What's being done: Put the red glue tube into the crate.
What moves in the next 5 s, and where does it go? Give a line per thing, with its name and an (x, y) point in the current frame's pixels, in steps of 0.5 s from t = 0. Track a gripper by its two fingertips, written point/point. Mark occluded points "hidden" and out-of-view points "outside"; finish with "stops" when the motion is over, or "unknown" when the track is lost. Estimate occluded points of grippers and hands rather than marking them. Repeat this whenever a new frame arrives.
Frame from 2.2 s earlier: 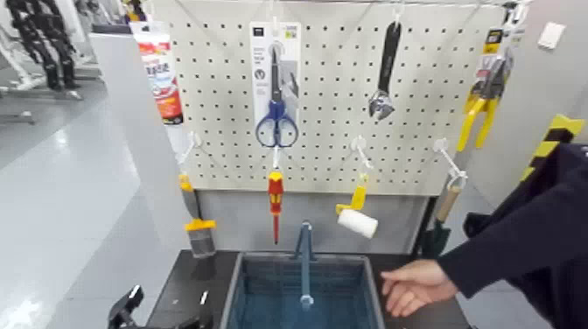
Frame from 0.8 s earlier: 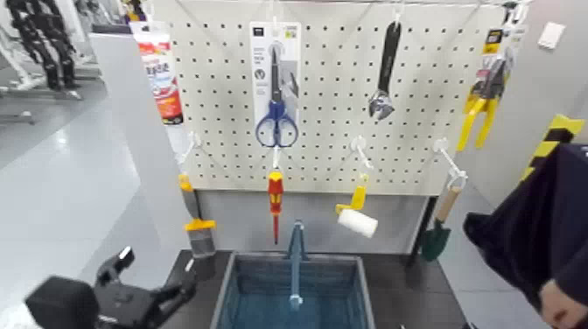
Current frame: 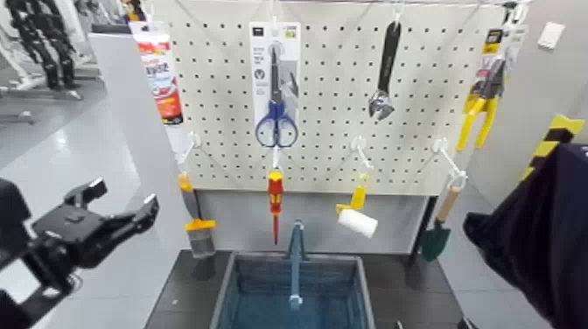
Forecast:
red and white glue tube: (164, 86) (164, 86) (164, 86) (164, 86) (164, 86) (165, 86) (167, 84) (169, 82) (170, 80) (170, 78) (171, 68)
robot's left gripper: (104, 188)/(155, 203) (99, 151)/(141, 166) (116, 131)/(148, 147) (129, 111)/(156, 130) (143, 99)/(164, 118) (165, 91)/(180, 110) (174, 91)/(185, 107) (181, 90)/(186, 95) (182, 85)/(185, 88) (183, 85)/(184, 87) (181, 77)/(183, 79)
robot's right gripper: outside/(462, 325) (393, 327)/(457, 320) (389, 323)/(453, 316) (388, 320)/(450, 313) (386, 320)/(447, 312) stops

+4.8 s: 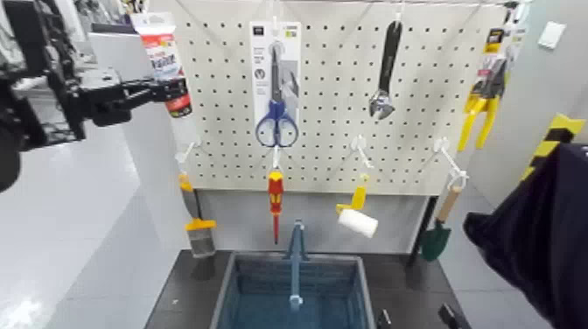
red and white glue tube: (169, 77) (173, 55) (196, 41) (210, 60) (228, 117) (236, 178) (233, 225) (239, 254) (252, 267) (261, 286) (271, 305)
robot's left gripper: (182, 82)/(183, 84) (187, 59)/(188, 62) (211, 42)/(212, 45) (226, 63)/(228, 65) (241, 121)/(243, 123) (247, 180)/(248, 182) (241, 226)/(242, 227) (247, 254)/(248, 255) (259, 261)/(260, 262) (262, 265)/(265, 267) (252, 261)/(266, 270)

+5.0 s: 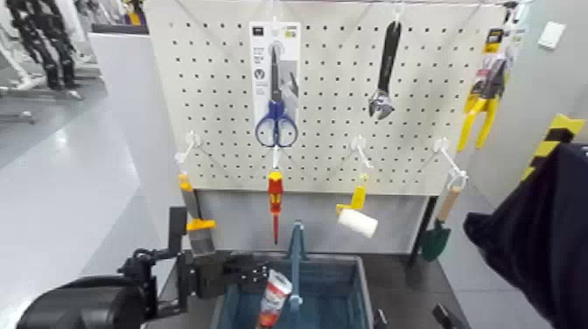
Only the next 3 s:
red and white glue tube: (271, 305) (306, 315) stops
robot's left gripper: (252, 261)/(266, 270) (243, 254)/(261, 267) (226, 218)/(253, 236) (170, 232)/(222, 250) (139, 287)/(207, 296) (134, 316)/(206, 324) (135, 316)/(208, 325)
robot's right gripper: (378, 319)/(437, 311) (379, 319)/(437, 310) (380, 317)/(440, 309) (387, 322)/(448, 316) outside outside outside

